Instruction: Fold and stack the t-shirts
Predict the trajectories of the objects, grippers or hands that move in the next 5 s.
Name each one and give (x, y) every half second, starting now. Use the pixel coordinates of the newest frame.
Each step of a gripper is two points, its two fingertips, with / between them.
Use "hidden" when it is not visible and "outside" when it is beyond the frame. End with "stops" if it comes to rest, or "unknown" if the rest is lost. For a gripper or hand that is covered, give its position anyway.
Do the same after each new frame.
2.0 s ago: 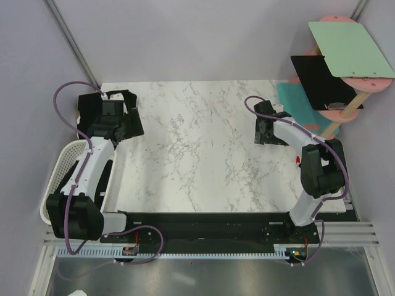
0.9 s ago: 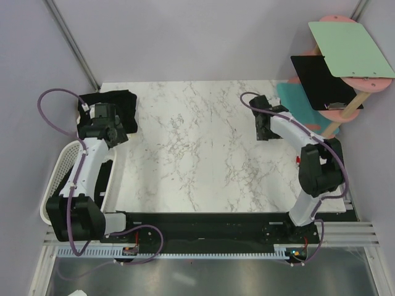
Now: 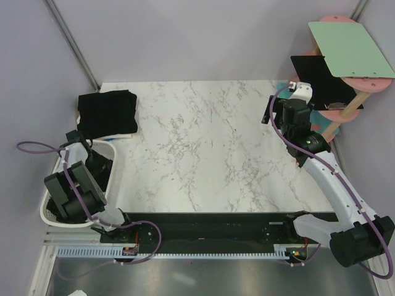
black t-shirt with blue and brown print: (83, 186) (83, 186) (88, 174) (106, 128) (175, 139) (205, 144) stops
robot's left gripper: (93, 189)/(107, 173) (103, 182)/(104, 181) (93, 169)/(93, 169) (110, 118)/(110, 118) (179, 135)/(179, 135) (203, 138)/(222, 139) (137, 125)/(157, 117) (138, 142)/(157, 136) (132, 143)/(152, 136) (120, 141)/(140, 133) (108, 140)/(128, 129)
robot's right gripper: (268, 111)/(291, 115) (265, 109)/(288, 113) (263, 113)/(286, 117) (260, 117)/(282, 121) (260, 120)/(282, 124) (250, 130)/(271, 132) (214, 148)/(230, 145) (188, 158)/(202, 155) (192, 156)/(192, 156) (200, 116)/(200, 116) (213, 59)/(213, 59)

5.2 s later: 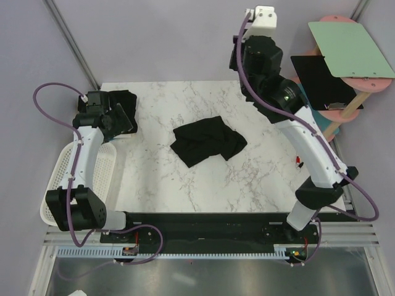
black t-shirt with blue and brown print: (207, 141) (207, 141) (207, 141) (207, 141) (207, 141) (211, 134) (241, 110) (259, 101) (194, 135) (178, 146) (177, 146)
robot's left gripper: (109, 139)/(128, 129) (112, 142)/(131, 132) (114, 144)/(133, 134) (115, 146)/(134, 136) (116, 147)/(134, 137) (116, 147)/(135, 137) (118, 148)/(137, 139) (119, 148)/(137, 138) (119, 148)/(137, 138) (123, 141)/(141, 132) (128, 138)/(146, 129)
robot's right gripper: (238, 44)/(238, 44) (216, 93)/(233, 91) (209, 109)/(224, 109) (206, 121)/(220, 121) (213, 127)/(214, 127) (205, 112)/(205, 112) (263, 58)/(263, 58) (252, 36)/(252, 36) (150, 136)/(152, 134) (180, 117)/(194, 112) (201, 145)/(212, 144)

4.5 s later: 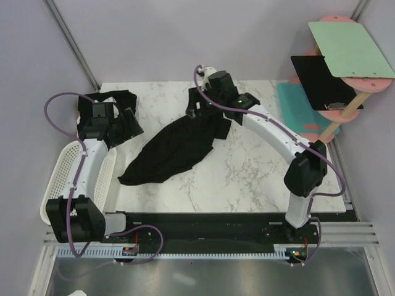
black t-shirt with blue and brown print: (177, 147) (177, 146) (178, 146) (176, 146) (206, 137) (215, 135) (221, 136) (222, 139) (222, 142) stops
robot's left gripper: (124, 140)/(142, 131) (128, 138)/(146, 130) (128, 140)/(146, 132) (129, 142)/(147, 134) (129, 142)/(147, 134) (128, 142)/(147, 134) (129, 142)/(147, 134) (144, 138)/(163, 133) (183, 111)/(200, 108) (205, 117)/(220, 114) (218, 119)/(218, 119)
robot's right gripper: (185, 113)/(199, 109) (201, 146)/(212, 145) (200, 151)/(204, 150) (202, 147)/(202, 147) (249, 93)/(249, 93) (233, 56)/(233, 56) (200, 154)/(200, 154) (214, 162)/(228, 157) (224, 137)/(236, 137) (213, 133)/(221, 134) (215, 137)/(215, 137)

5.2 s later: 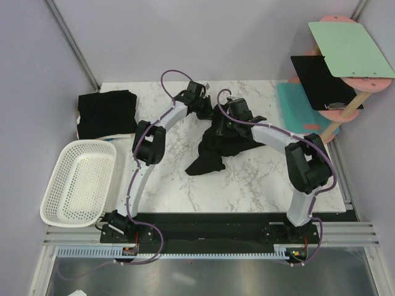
black t-shirt with blue and brown print: (222, 143) (217, 145) (212, 147) (207, 149) (207, 149) (207, 149) (207, 149) (209, 148) (210, 150) (209, 155) (209, 150)
robot's left gripper: (216, 119)/(216, 119) (169, 118)/(169, 118) (160, 145)/(160, 145) (148, 157)/(163, 148) (147, 144)/(163, 135) (147, 146)/(164, 138) (147, 147)/(164, 139) (147, 147)/(164, 140) (147, 145)/(163, 138) (158, 154)/(169, 150) (166, 122)/(166, 122)
robot's right gripper: (218, 133)/(218, 133) (240, 132)/(240, 132) (262, 140)/(263, 141) (254, 136)/(270, 140) (234, 119)/(248, 121) (222, 118)/(235, 118) (229, 117)/(242, 116) (236, 120)/(236, 120) (253, 125)/(253, 125) (253, 163)/(253, 163) (245, 133)/(245, 133)

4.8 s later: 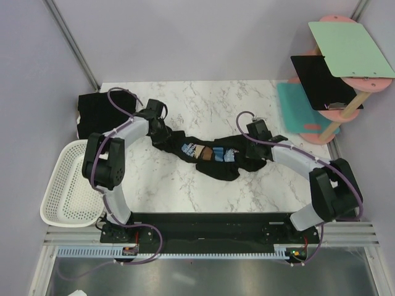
black t-shirt with blue and brown print: (211, 153) (207, 146) (205, 165) (204, 165) (204, 165) (204, 165) (204, 165) (203, 165) (203, 165) (203, 160) (203, 154)
robot's left gripper: (166, 142)/(166, 142) (159, 138)/(159, 138) (150, 172)/(163, 164) (149, 158)/(166, 148) (148, 160)/(166, 152) (148, 160)/(166, 152) (147, 157)/(165, 148) (143, 154)/(161, 146) (144, 157)/(161, 149) (158, 153)/(158, 153) (149, 122)/(149, 122)
robot's right gripper: (250, 155)/(250, 155) (249, 130)/(249, 130) (253, 168)/(259, 169) (240, 139)/(257, 140) (235, 134)/(249, 136) (234, 135)/(244, 136) (233, 137)/(233, 137) (238, 105)/(238, 105) (257, 133)/(257, 133) (256, 147)/(256, 147) (256, 144)/(256, 144)

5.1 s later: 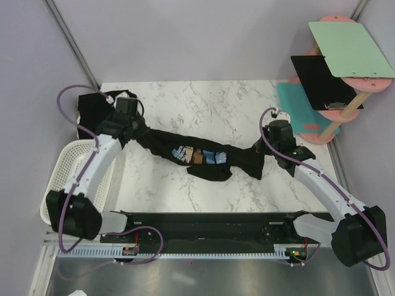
black t-shirt with blue and brown print: (201, 154) (191, 166) (191, 166) (191, 166) (194, 151) (196, 135) (198, 133) (200, 142) (199, 149) (199, 152) (199, 152)
robot's left gripper: (145, 130)/(145, 130) (131, 161)/(149, 150) (137, 166)/(151, 158) (148, 167)/(148, 167) (141, 122)/(141, 122) (123, 99)/(123, 99) (126, 118)/(126, 118) (126, 123)/(126, 123) (137, 121)/(154, 113) (141, 141)/(154, 134) (147, 170)/(156, 163)
robot's right gripper: (257, 144)/(257, 144) (257, 147)/(257, 147) (256, 147)/(256, 147) (255, 147)/(255, 147) (258, 122)/(258, 122) (271, 91)/(271, 91) (285, 91)/(285, 91) (289, 98)/(289, 98) (268, 106)/(268, 106) (262, 106)/(262, 106) (259, 111)/(259, 111)

